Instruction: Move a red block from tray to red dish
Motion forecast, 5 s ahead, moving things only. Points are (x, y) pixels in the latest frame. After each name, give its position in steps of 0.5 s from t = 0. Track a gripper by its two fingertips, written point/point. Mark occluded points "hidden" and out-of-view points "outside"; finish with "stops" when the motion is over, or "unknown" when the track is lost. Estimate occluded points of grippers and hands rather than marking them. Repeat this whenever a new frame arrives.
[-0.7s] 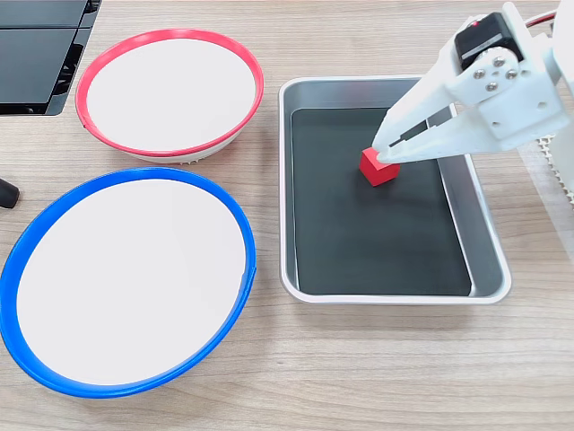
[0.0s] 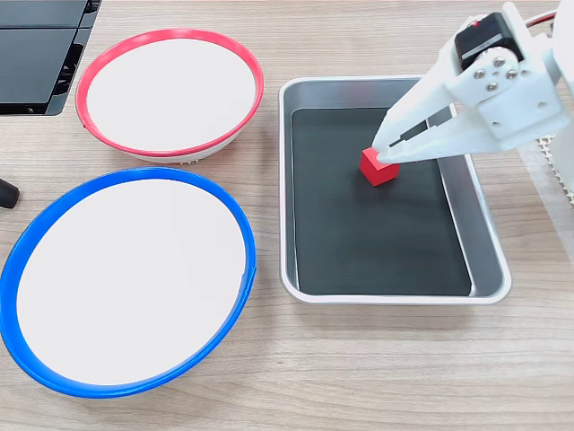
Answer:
red block: (380, 164) (380, 164) (380, 164) (380, 164) (381, 160) (384, 153) (385, 148) hidden (162, 48) (157, 116) (157, 116)
white robot gripper: (375, 147)/(379, 159) (375, 148)/(380, 159) (390, 119)/(394, 128) (417, 58)/(424, 59) (381, 117)/(404, 108) (372, 145)/(402, 133) (367, 162)/(401, 147) outside (147, 25)/(182, 34) (151, 48)/(179, 48) (304, 44)/(304, 64)

